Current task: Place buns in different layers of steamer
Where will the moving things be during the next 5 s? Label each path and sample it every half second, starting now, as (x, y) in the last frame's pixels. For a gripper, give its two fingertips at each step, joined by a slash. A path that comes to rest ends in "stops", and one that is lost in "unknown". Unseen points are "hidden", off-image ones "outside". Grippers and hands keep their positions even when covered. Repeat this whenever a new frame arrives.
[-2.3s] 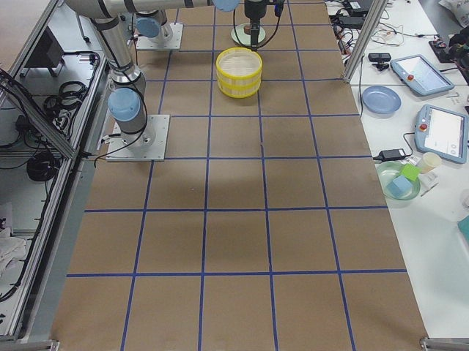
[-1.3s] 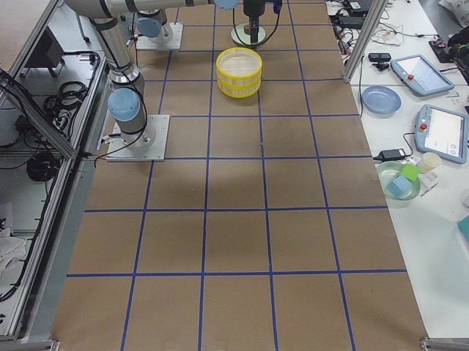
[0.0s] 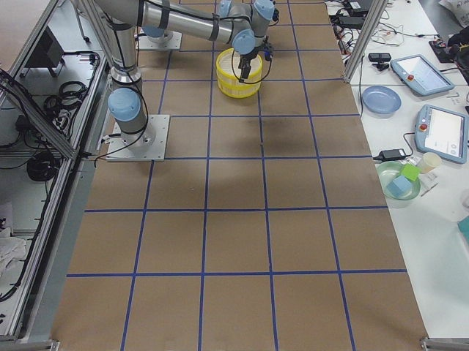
yellow upper steamer layer: (239, 68) (239, 68) (240, 68) (244, 62) (247, 57) (240, 70) (237, 76) (237, 75) (238, 69) (241, 65) (244, 63)
robot's left gripper: (251, 34)/(253, 42) (251, 38)/(253, 44) (254, 40)/(254, 41) (256, 33)/(256, 34) (259, 23)/(259, 24) (255, 39)/(255, 40) (245, 62)/(245, 62) (242, 61)/(245, 68) (256, 36)/(257, 45) (257, 17)/(256, 24) (249, 22)/(248, 28)
robot's right gripper: (240, 70)/(241, 82) (240, 74)/(241, 86) (240, 81)/(240, 84) (248, 76)/(248, 77) (250, 67)/(250, 68) (244, 86)/(245, 87) (242, 95)/(242, 96) (241, 95)/(241, 96) (241, 92)/(241, 93) (243, 77)/(244, 78) (246, 76)/(246, 77)

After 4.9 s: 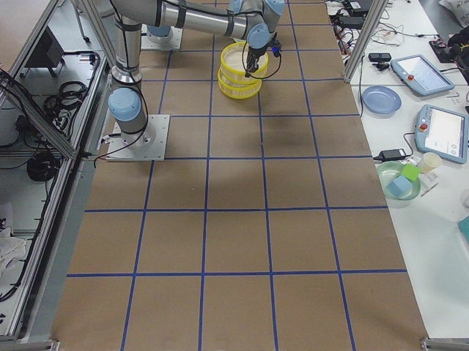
brown bun: hidden hidden hidden hidden hidden hidden hidden (245, 32) (237, 47) (235, 57) (235, 63)
robot's left gripper: (249, 21)/(248, 28) (250, 27)/(249, 33) (249, 29)/(248, 36) (248, 33)/(248, 35) (256, 25)/(256, 26) (258, 13)/(258, 14) (253, 17)/(253, 18) (245, 32)/(245, 33) (237, 48)/(237, 49) (234, 56)/(235, 60) (231, 53)/(234, 63)
robot's right gripper: (246, 76)/(246, 77) (243, 80)/(244, 81) (243, 81)/(244, 82) (242, 79)/(242, 80) (240, 81)/(241, 83) (244, 67)/(247, 77) (250, 42)/(252, 54) (251, 35)/(253, 47) (257, 38)/(258, 51) (256, 40)/(256, 53) (253, 39)/(253, 53)

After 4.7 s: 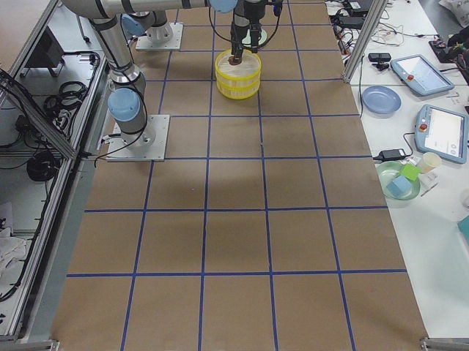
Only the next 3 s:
robot's left gripper: (233, 55)/(235, 62) (231, 51)/(234, 62) (241, 34)/(242, 44) (252, 8)/(252, 17) outside outside outside

